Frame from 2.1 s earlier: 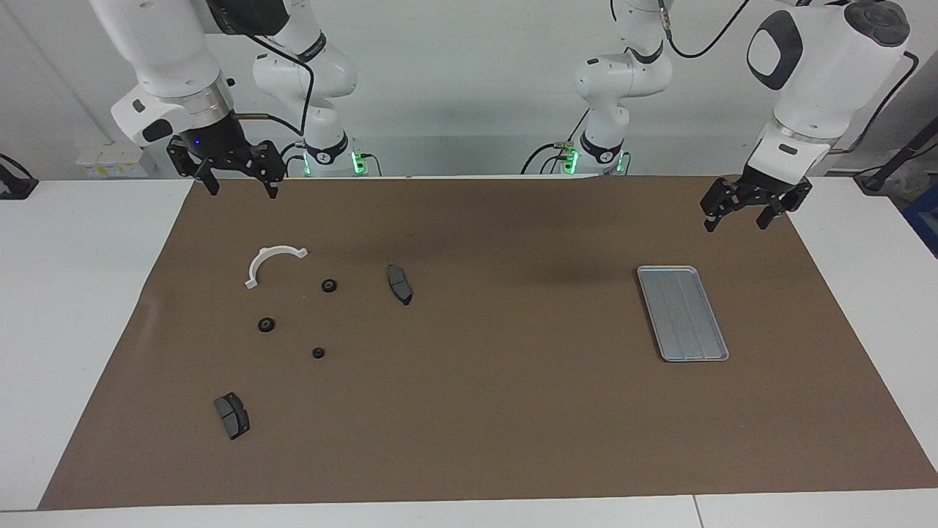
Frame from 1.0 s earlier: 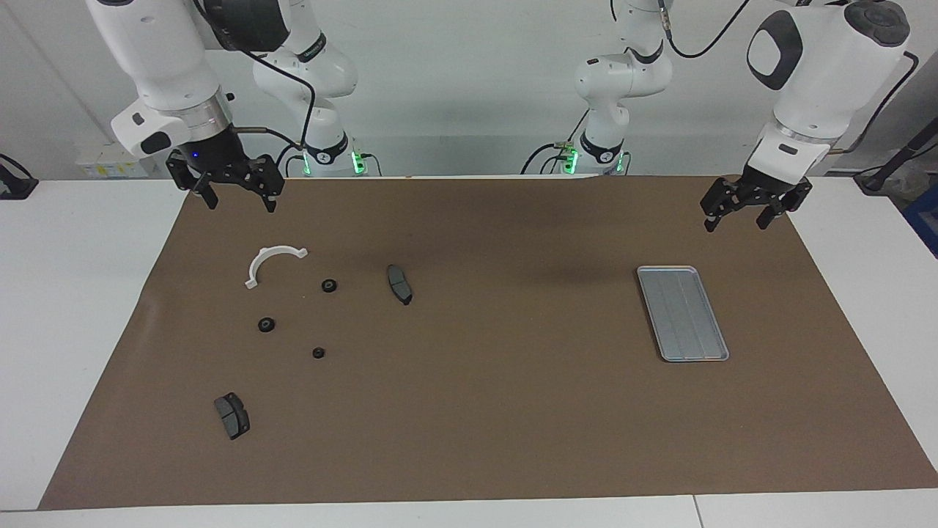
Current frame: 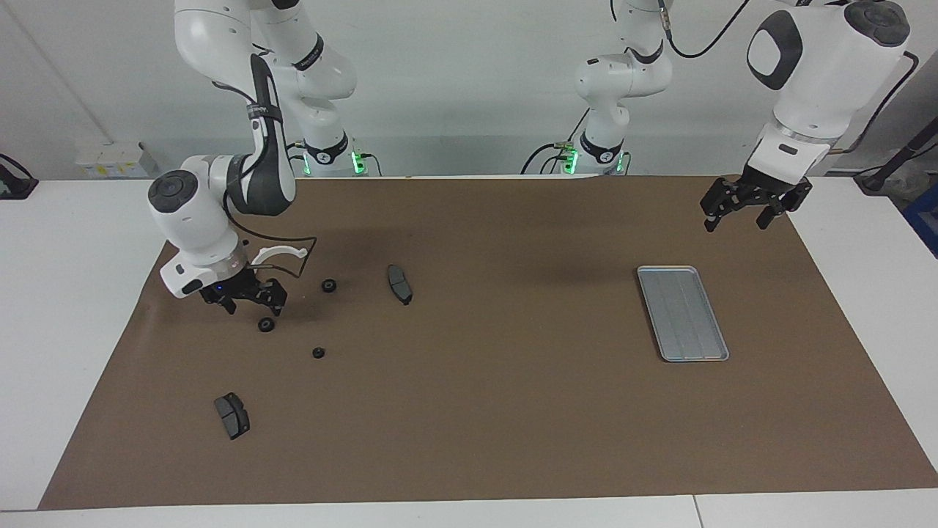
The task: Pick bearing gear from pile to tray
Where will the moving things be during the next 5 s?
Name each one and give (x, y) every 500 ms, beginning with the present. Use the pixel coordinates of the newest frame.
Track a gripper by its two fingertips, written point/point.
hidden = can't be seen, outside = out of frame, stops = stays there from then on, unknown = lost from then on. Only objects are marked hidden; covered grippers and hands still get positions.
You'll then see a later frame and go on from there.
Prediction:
black bearing gear: (265, 324) (265, 324) (265, 324) (266, 324) (284, 322) (353, 313) (450, 315) (494, 313) (505, 306) stops
robot's left gripper: (713, 227)/(761, 224) (713, 227)/(761, 224) (713, 227)/(761, 224) (713, 227)/(761, 224) (713, 227)/(761, 224) (713, 227)/(761, 224) (713, 227)/(761, 224) (713, 227)/(761, 224) (712, 225)/(760, 222) (684, 232)/(733, 230) (587, 284)/(631, 280)
robot's right gripper: (234, 311)/(276, 313) (244, 329)/(284, 330) (253, 326)/(284, 328) (261, 327)/(276, 327) (292, 322)/(307, 323) (372, 310)/(387, 312) (444, 313)/(459, 316) (492, 312)/(507, 315) (498, 303)/(515, 305) (470, 305)/(508, 312) (385, 299)/(427, 306)

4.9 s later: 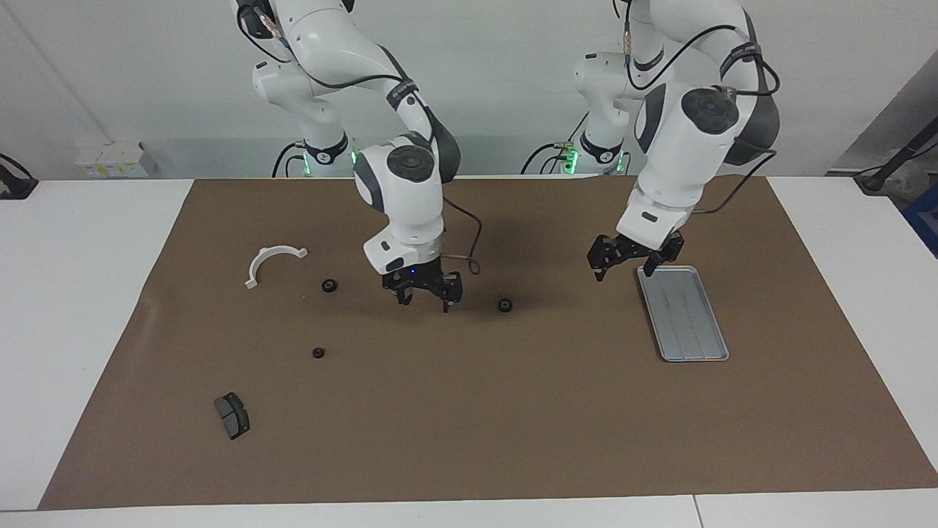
black bearing gear: (504, 305) (504, 305) (504, 305) (504, 305) (504, 305) (504, 305) (504, 305) (504, 305) (501, 305) (524, 311) (604, 317)
black bearing gear: (328, 285) (328, 285) (328, 285) (328, 285) (328, 285) (328, 285) (328, 285) (328, 285) (328, 286) (338, 292) (394, 297)
robot's left gripper: (601, 278)/(645, 273) (506, 300)/(548, 299) (485, 301)/(524, 301) (489, 297)/(527, 298) (490, 299)/(528, 300) (487, 301)/(525, 304) (485, 302)/(519, 305) (493, 304)/(512, 306) (494, 304)/(508, 305) (517, 309)/(532, 309) (613, 315)/(628, 316)
robot's right gripper: (401, 302)/(442, 310) (331, 288)/(373, 291) (305, 281)/(345, 281) (308, 283)/(346, 282) (312, 287)/(343, 287) (317, 289)/(340, 288) (318, 292)/(340, 291) (321, 292)/(337, 292) (323, 293)/(337, 292) (333, 297)/(347, 298) (387, 301)/(402, 304)

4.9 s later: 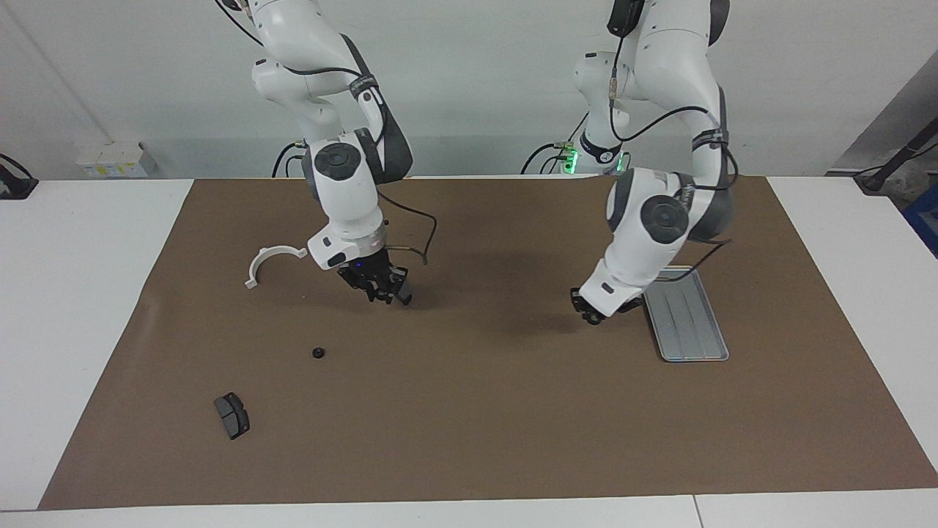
black bearing gear: (591, 317) (658, 316) (686, 321) (686, 329) stops
black bearing gear: (380, 295) (452, 305) (495, 306) (505, 304) (503, 305) (503, 305) (503, 305) (503, 305) (503, 305) (503, 305) (510, 308)
small black bearing gear: (318, 352) (318, 352) (318, 352) (318, 352) (318, 352) (318, 352) (318, 352) (318, 352) (318, 352) (320, 352) (338, 350)
robot's left gripper: (585, 316)/(600, 316) (674, 310)/(689, 313) (677, 312)/(693, 315) (671, 309)/(707, 317) (625, 313)/(661, 317) (567, 315)/(601, 312) (513, 314)/(545, 311) (487, 304)/(516, 302) (489, 307)/(515, 304) stops
robot's right gripper: (373, 300)/(388, 302) (447, 308)/(461, 312) (490, 314)/(504, 318) (499, 306)/(513, 309) (482, 309)/(510, 316) (414, 341)/(455, 350) (350, 353)/(391, 359) (306, 348)/(347, 348) (305, 354)/(338, 354) (316, 356)/(327, 356) (320, 354)/(330, 354)

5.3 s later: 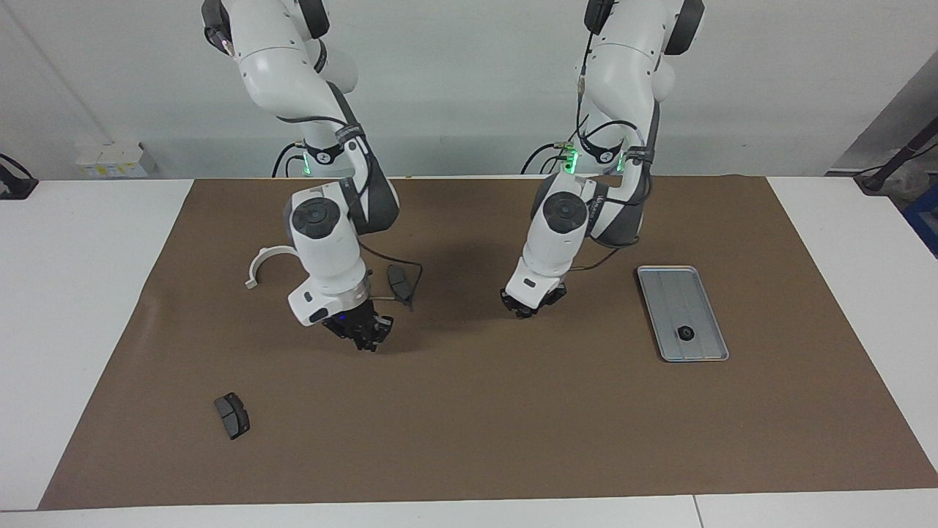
black bearing gear: (523, 312) (591, 311) (648, 303) (684, 300) stops
small black bearing gear: (366, 346) (452, 324) (495, 312) (504, 305) stops
robot's left gripper: (514, 313)/(528, 311) (588, 311)/(603, 311) (652, 302)/(666, 305) (681, 295)/(696, 300) (671, 294)/(698, 303) (605, 297)/(633, 301) (522, 304)/(549, 303) (493, 300)/(516, 300) (484, 298)/(507, 299) (487, 300)/(508, 300) (492, 303)/(510, 303)
robot's right gripper: (357, 348)/(368, 349) (448, 327)/(458, 329) (494, 310)/(503, 312) (484, 304)/(514, 311) (427, 321)/(468, 331) (335, 294)/(379, 306) (252, 258)/(302, 267) (208, 232)/(262, 238) (189, 215)/(244, 218) (195, 205)/(251, 209) (200, 201)/(255, 205)

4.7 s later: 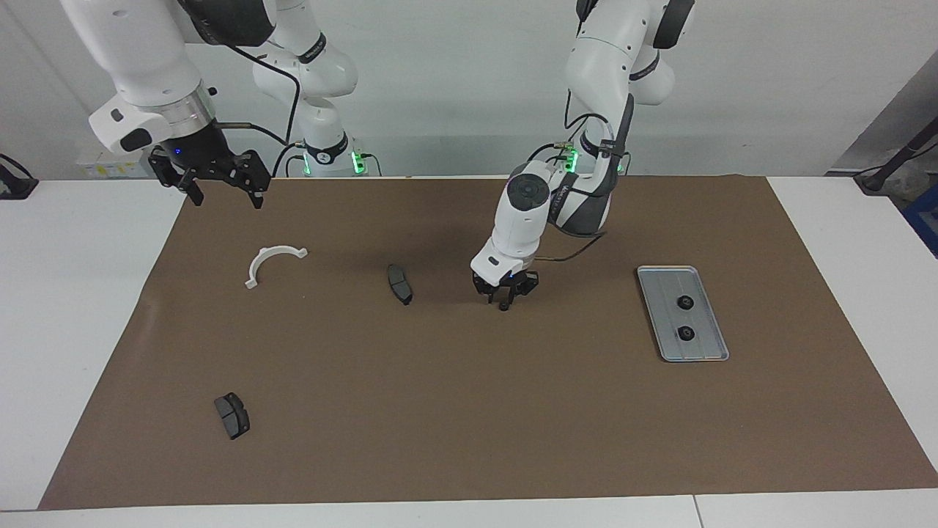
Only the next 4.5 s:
small black bearing gear: (504, 305) (504, 305) (504, 305) (504, 305) (510, 305) (561, 309) (655, 291) (667, 287) stops
robot's left gripper: (489, 301)/(508, 301) (496, 306)/(514, 306) (498, 307)/(514, 307) (501, 307)/(513, 307) (503, 306)/(513, 306) (553, 311)/(564, 310) (651, 291)/(662, 291) (667, 296)/(680, 298) (664, 292)/(701, 297) (711, 268)/(759, 272)

